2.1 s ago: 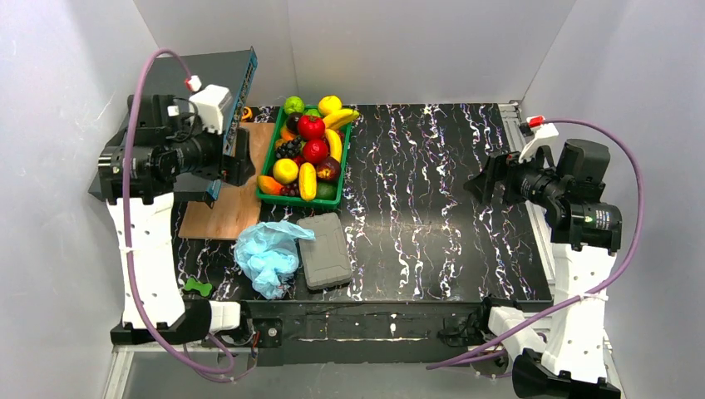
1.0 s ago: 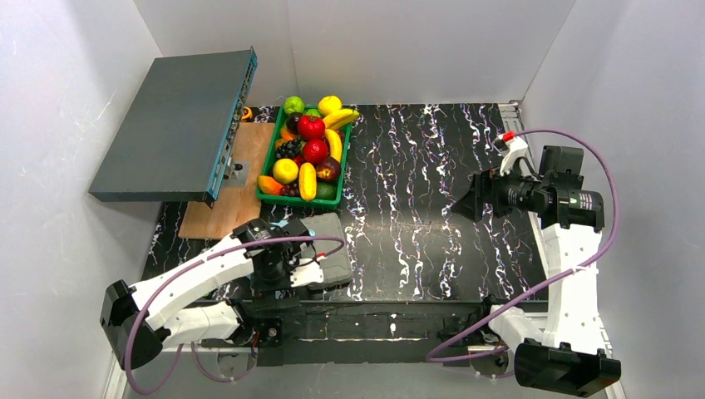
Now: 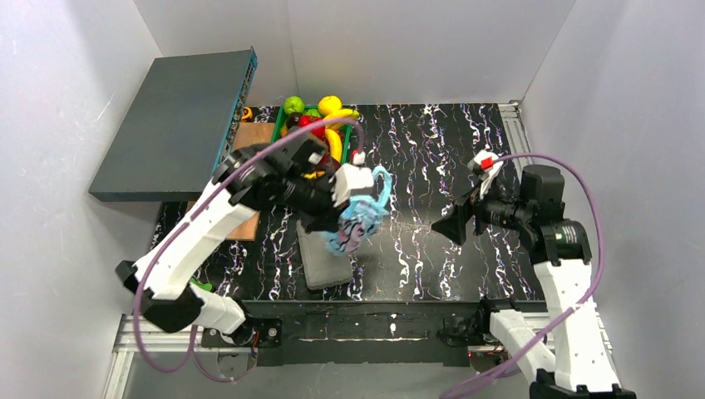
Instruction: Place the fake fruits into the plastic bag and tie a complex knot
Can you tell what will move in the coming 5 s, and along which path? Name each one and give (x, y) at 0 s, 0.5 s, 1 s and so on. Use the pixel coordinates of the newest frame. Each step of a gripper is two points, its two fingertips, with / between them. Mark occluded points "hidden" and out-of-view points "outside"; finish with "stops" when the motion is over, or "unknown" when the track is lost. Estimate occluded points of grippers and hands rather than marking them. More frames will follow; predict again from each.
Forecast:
light blue plastic bag: (357, 218) (400, 209) (400, 214) (406, 203) (404, 210) (402, 210) (403, 205) (404, 198) (404, 192) (400, 200) (405, 217)
robot's left gripper: (337, 228)/(338, 230) (389, 211)/(390, 212) (401, 214)/(401, 214) (367, 182)/(368, 185) (337, 187)/(341, 226) (360, 200)/(360, 202) (337, 188)/(337, 189) (347, 191)/(348, 192) (334, 190)/(334, 191) (321, 193)/(322, 194) (350, 200)/(350, 201)
robot's right gripper: (432, 223)/(451, 202) (411, 239)/(425, 207) (400, 224)/(404, 214) (422, 225)/(422, 225) (412, 225)/(412, 225) (416, 223)/(416, 223) (444, 198)/(451, 197) (425, 210)/(445, 192) (452, 194)/(452, 194) (460, 200)/(475, 191) (406, 216)/(417, 185)

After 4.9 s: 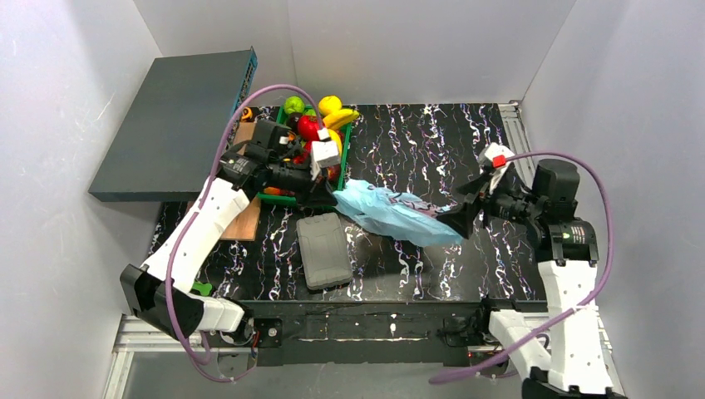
light blue plastic bag: (394, 214) (424, 221) (425, 220) (412, 223) (400, 226) (392, 215) (389, 211) (392, 210) (404, 219) (413, 223) (424, 209)
robot's left gripper: (337, 201)/(337, 202) (355, 202)/(355, 204) (351, 200)/(352, 206) (372, 178)/(376, 212) (363, 187)/(364, 188) (361, 191)/(362, 192) (361, 192)/(361, 194) (347, 169)/(347, 170) (377, 179)/(377, 180) (392, 175)/(393, 177) (316, 131)/(331, 149)
robot's right gripper: (437, 213)/(454, 188) (389, 210)/(398, 183) (404, 180)/(404, 180) (394, 188)/(394, 188) (430, 209)/(448, 182) (445, 224)/(461, 199) (443, 212)/(457, 189) (455, 204)/(455, 204) (433, 209)/(444, 179) (401, 179)/(401, 179) (424, 196)/(424, 196)

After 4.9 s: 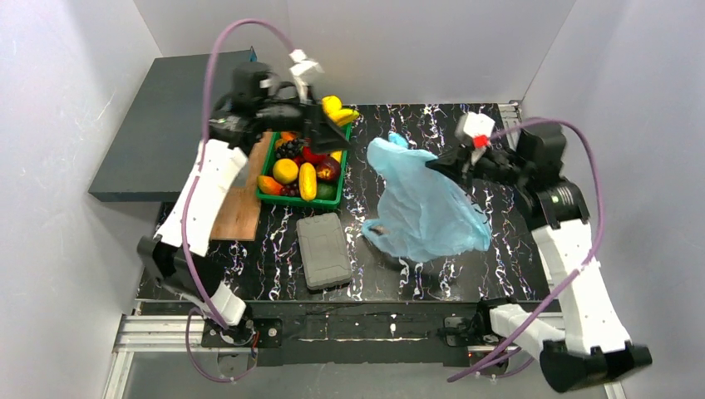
light blue plastic bag: (425, 204) (421, 220) (419, 230) (419, 230) (419, 230) (419, 229) (402, 214) (387, 222) (385, 242) (393, 240) (394, 240)
robot's left gripper: (343, 131)/(353, 146) (328, 161)/(340, 186) (371, 235)/(363, 266) (391, 263)/(375, 280) (401, 264)/(378, 280) (377, 250)/(376, 251) (320, 163)/(320, 165) (318, 224)/(318, 225) (315, 220)/(309, 247) (318, 196)/(320, 226) (337, 193)/(334, 225)
robot's right gripper: (424, 162)/(424, 162) (416, 240)/(416, 240) (417, 269)/(417, 269) (417, 269)/(417, 269) (417, 269)/(417, 269) (425, 259)/(425, 259) (448, 231)/(448, 231) (443, 274)/(446, 236) (426, 215)/(442, 196) (428, 196)/(445, 191) (440, 195)/(458, 196)

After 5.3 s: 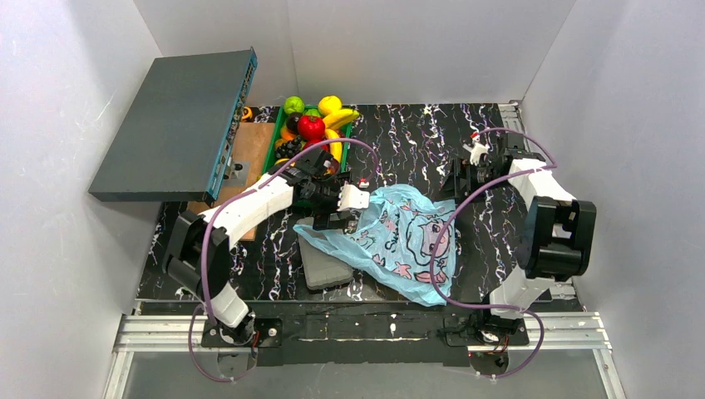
light blue plastic bag: (394, 240) (395, 243) (409, 242) (403, 229) (400, 228) (399, 226) (393, 203) (416, 198) (411, 211) (392, 221) (387, 227)
robot's left gripper: (341, 197)/(337, 228) (343, 212)/(342, 217) (323, 184)/(323, 186) (343, 169)/(343, 170) (359, 167)/(359, 169) (371, 152)/(372, 153) (344, 137)/(361, 170) (341, 198)/(347, 217) (343, 201)/(344, 203) (347, 186)/(346, 188) (364, 198)/(363, 200)
robot's right gripper: (436, 198)/(452, 201) (438, 206)/(438, 206) (465, 198)/(465, 198) (458, 163)/(478, 153) (385, 182)/(400, 152) (372, 178)/(378, 163) (386, 162)/(386, 162) (405, 142)/(405, 142) (437, 144)/(437, 144) (429, 172)/(448, 159) (393, 139)/(405, 105)

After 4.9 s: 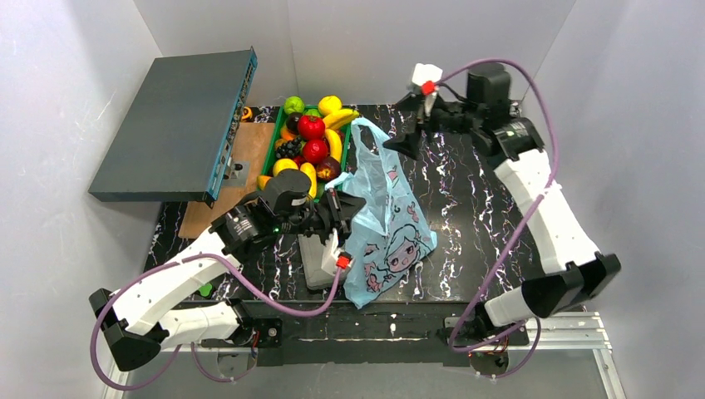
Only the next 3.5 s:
light blue plastic bag: (386, 224) (393, 243) (395, 239) (404, 185) (404, 190) (404, 194) (395, 195) (389, 196)
robot's left gripper: (366, 202)/(365, 203) (367, 218)/(366, 219) (359, 217)/(358, 218) (342, 198)/(339, 209) (344, 179)/(353, 214) (402, 201)/(404, 208) (329, 216)/(343, 238) (334, 210)/(344, 240)
robot's right gripper: (383, 142)/(393, 108) (369, 150)/(383, 132) (373, 164)/(380, 157) (434, 98)/(434, 98) (412, 138)/(412, 138) (414, 142)/(414, 142) (443, 145)/(443, 145) (449, 170)/(449, 170)

